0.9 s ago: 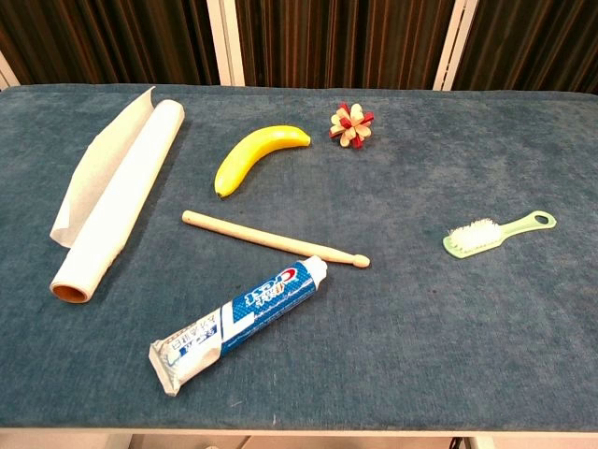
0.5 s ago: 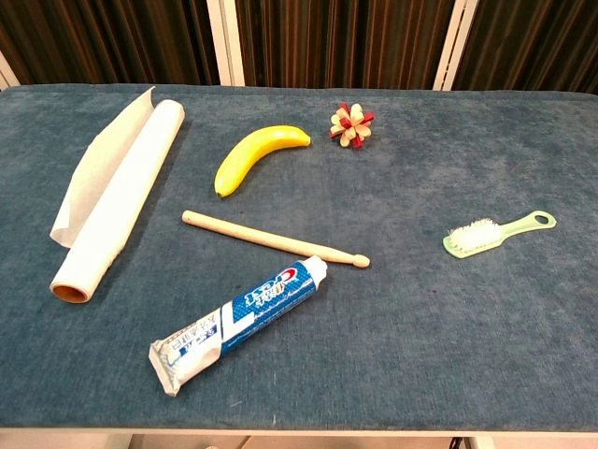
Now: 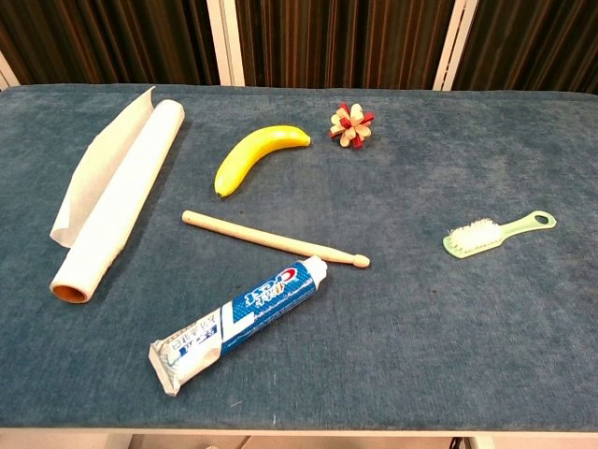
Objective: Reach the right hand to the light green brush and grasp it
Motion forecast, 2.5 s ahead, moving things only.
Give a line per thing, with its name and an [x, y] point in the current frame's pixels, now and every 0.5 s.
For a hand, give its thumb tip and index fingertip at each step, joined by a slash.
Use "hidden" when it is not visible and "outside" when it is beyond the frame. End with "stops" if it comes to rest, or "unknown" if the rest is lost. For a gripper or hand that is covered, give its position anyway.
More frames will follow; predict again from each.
right robot hand: outside [594, 236]/[548, 184] [533, 237]/[510, 213] [517, 237]/[503, 221] [516, 237]/[505, 223] [510, 228]/[500, 215]

